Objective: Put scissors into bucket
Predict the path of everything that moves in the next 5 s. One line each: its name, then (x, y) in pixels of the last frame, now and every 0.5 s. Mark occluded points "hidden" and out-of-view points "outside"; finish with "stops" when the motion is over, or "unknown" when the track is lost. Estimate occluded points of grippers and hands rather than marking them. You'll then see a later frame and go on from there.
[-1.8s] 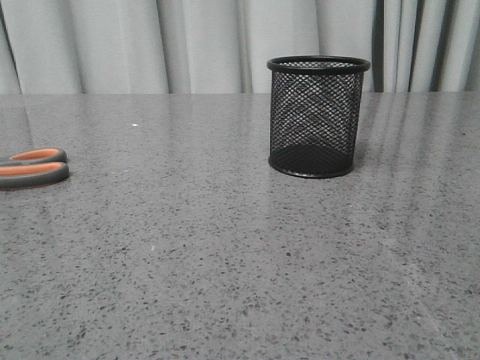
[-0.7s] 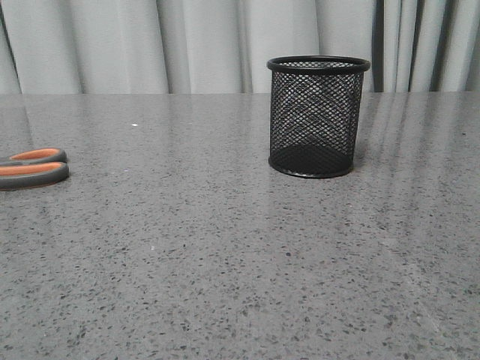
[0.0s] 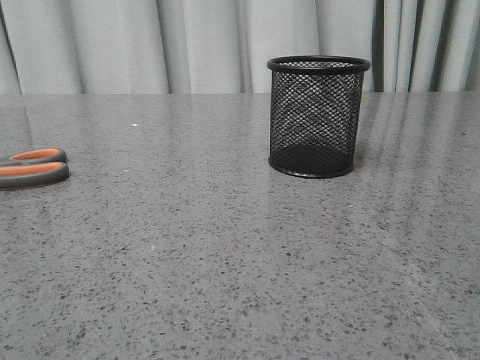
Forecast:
grey and orange scissors: (31, 169) (31, 169) (31, 169) (31, 169) (31, 169) (31, 169) (31, 169) (31, 169) (34, 169) (44, 127) hidden

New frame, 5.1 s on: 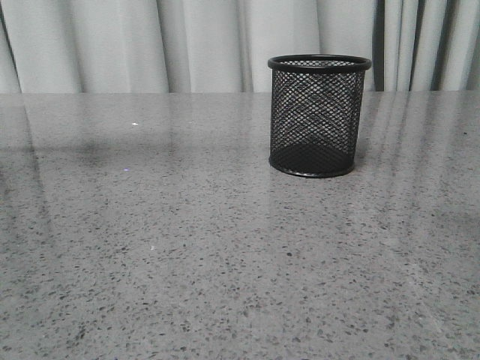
grey and orange scissors: hidden hidden hidden hidden hidden hidden (324, 3) (328, 20) (345, 40) (363, 51) (365, 56)

